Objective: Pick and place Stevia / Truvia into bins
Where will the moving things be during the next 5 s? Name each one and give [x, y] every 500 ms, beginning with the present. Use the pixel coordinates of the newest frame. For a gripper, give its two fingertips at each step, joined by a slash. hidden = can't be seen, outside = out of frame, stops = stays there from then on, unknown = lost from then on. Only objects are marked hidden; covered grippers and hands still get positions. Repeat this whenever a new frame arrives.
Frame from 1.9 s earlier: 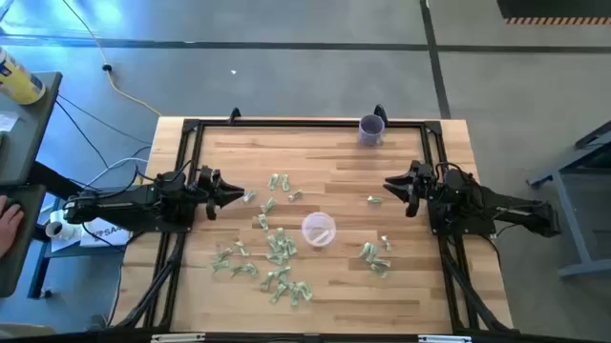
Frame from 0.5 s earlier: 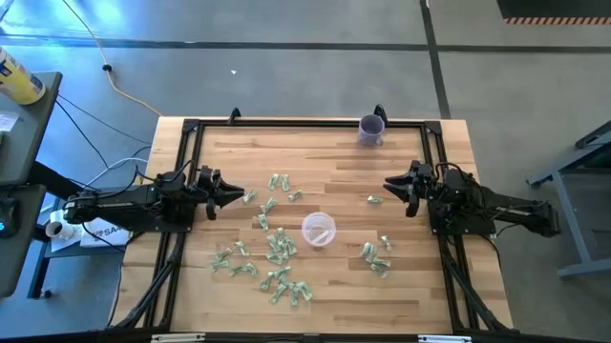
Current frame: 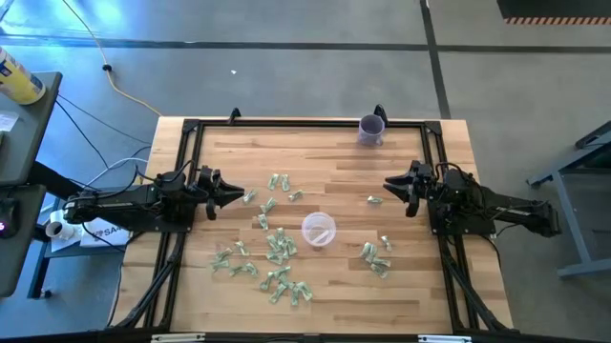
robot's left gripper: [244, 191]/[244, 195] [244, 191]/[244, 195] [243, 181]/[243, 183] [239, 177]/[237, 176] [219, 148]/[216, 147] [229, 157]/[226, 156] [236, 166]/[234, 166] [237, 167]/[236, 167] [240, 171]/[239, 171] [241, 173]/[241, 174] [242, 175]/[242, 175]
robot's right gripper: [383, 185]/[384, 180] [383, 185]/[384, 180] [383, 185]/[384, 180] [383, 185]/[384, 180] [395, 157]/[395, 156] [403, 146]/[401, 145] [381, 159]/[380, 159] [380, 181]/[383, 175] [375, 206]/[375, 191] [373, 208]/[375, 196] [367, 202]/[367, 201]

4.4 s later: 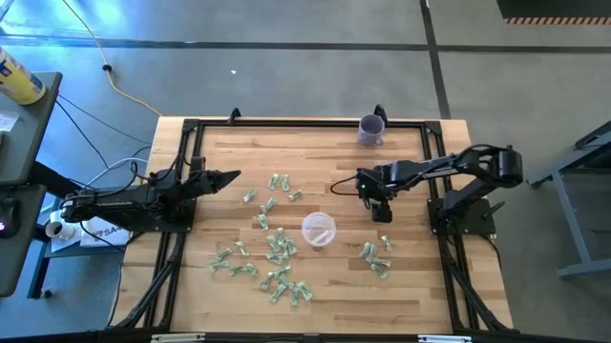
robot's left gripper: [241, 173]/[241, 173] [242, 175]/[242, 175] [242, 178]/[243, 179] [245, 187]/[246, 188] [242, 190]/[246, 194] [245, 191]/[255, 199] [245, 194]/[251, 201] [260, 186]/[260, 187] [316, 204]/[316, 205] [314, 235]/[314, 237] [315, 212]/[316, 224]
robot's right gripper: [373, 208]/[374, 194] [371, 202]/[371, 202] [328, 201]/[328, 200] [317, 231]/[316, 223] [342, 198]/[347, 180] [366, 190]/[372, 174] [373, 187]/[382, 173] [369, 187]/[379, 175] [377, 174]/[385, 162] [380, 196]/[384, 183] [381, 230]/[387, 218]

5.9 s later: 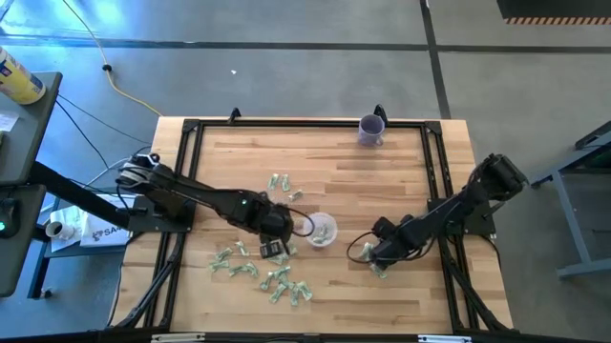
green sweetener packet 4: hidden hidden hidden [263, 221] hidden hidden hidden hidden [322, 232] stops
robot's left gripper: [272, 224]/[275, 233] [245, 226]/[250, 232] [241, 217]/[246, 221] [254, 215]/[264, 218] [256, 216]/[267, 220] [261, 217]/[261, 217] [314, 212]/[314, 213] [330, 221]/[331, 227] [268, 194]/[276, 207] [264, 196]/[271, 205] [263, 200]/[268, 207]
robot's right gripper: [386, 243]/[390, 239] [353, 229]/[354, 228] [320, 233]/[321, 230] [332, 212]/[340, 194] [344, 205]/[353, 188] [375, 184]/[389, 169] [386, 173]/[402, 159] [389, 187]/[403, 172] [387, 192]/[401, 178] [385, 192]/[399, 178] [382, 190]/[396, 177]

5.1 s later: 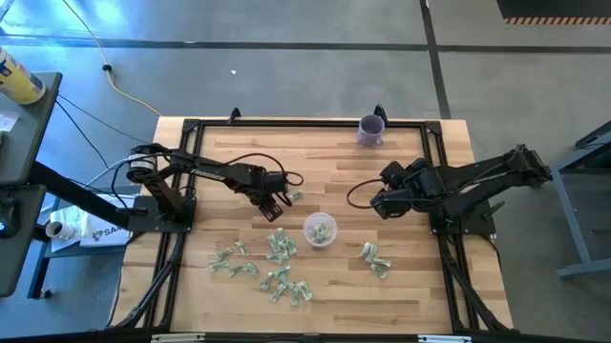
robot's left gripper: [264, 200]/[267, 205] [282, 205]/[282, 205] [315, 221]/[315, 221] [320, 222]/[322, 228] [306, 224]/[310, 237] [258, 209]/[264, 219] [248, 198]/[254, 206] [248, 198]/[253, 206] [234, 196]/[241, 203] [244, 192]/[251, 198] [261, 177]/[268, 181]
robot's right gripper: [382, 188]/[397, 175] [370, 180]/[386, 168] [389, 197]/[403, 183] [389, 231]/[400, 214] [392, 265]/[400, 248] [392, 268]/[398, 251] [384, 270]/[389, 254] [384, 261]/[386, 256] [341, 234]/[341, 234] [324, 231]/[324, 231] [339, 212]/[346, 195]

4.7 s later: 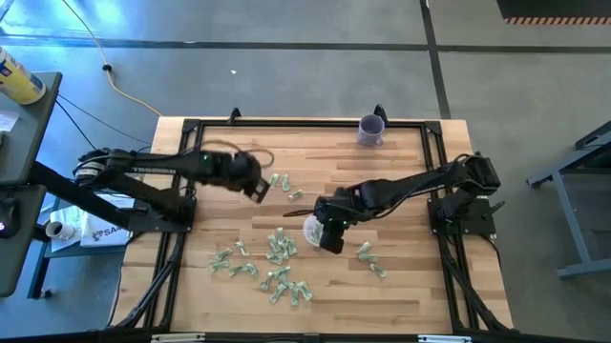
green sweetener packet 7: [273, 181] hidden hidden hidden hidden [319, 232] [319, 232] [319, 232] [319, 232] hidden [319, 232]
green sweetener packet 8: [378, 271] [378, 271] [378, 271] [378, 271] [378, 271] hidden hidden hidden hidden hidden [320, 229]
robot's left gripper: [251, 181]/[258, 185] [264, 179]/[272, 184] [270, 179]/[278, 184] [270, 181]/[271, 182] [317, 225]/[317, 225] [309, 215]/[312, 229] [259, 217]/[263, 231] [227, 234]/[232, 241] [212, 238]/[218, 244] [212, 250]/[217, 255] [221, 248]/[226, 253]
robot's right gripper: [323, 230]/[325, 225] [344, 211]/[352, 192] [347, 209]/[354, 190] [356, 196]/[366, 178] [367, 198]/[379, 180] [372, 258]/[381, 239] [374, 280]/[382, 263] [374, 270]/[374, 269] [323, 239]/[323, 238] [323, 235]/[328, 223] [335, 237]/[345, 213]

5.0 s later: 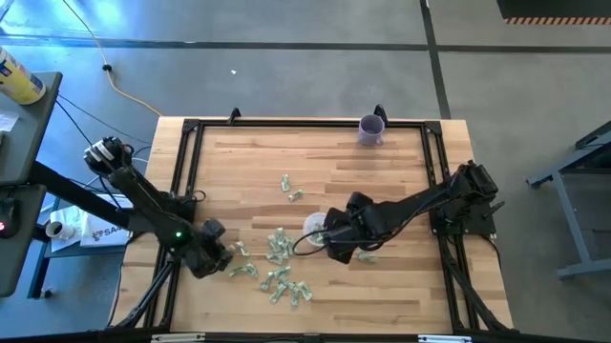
green sweetener packet 9: [227, 252] hidden hidden [323, 229] stops
robot's left gripper: [221, 248]/[226, 253] [231, 236]/[231, 236] [304, 215]/[304, 216] [314, 221]/[315, 229] [278, 193]/[281, 203] [279, 186]/[281, 192] stops
robot's right gripper: [335, 237]/[345, 213] [354, 242]/[364, 219] [375, 255]/[387, 234] [382, 262]/[395, 241] [376, 269]/[387, 250] [369, 269]/[379, 249] [366, 266]/[372, 247] [369, 263]/[374, 244] [367, 269]/[370, 252] [372, 260]/[375, 254] [362, 268]/[363, 268]

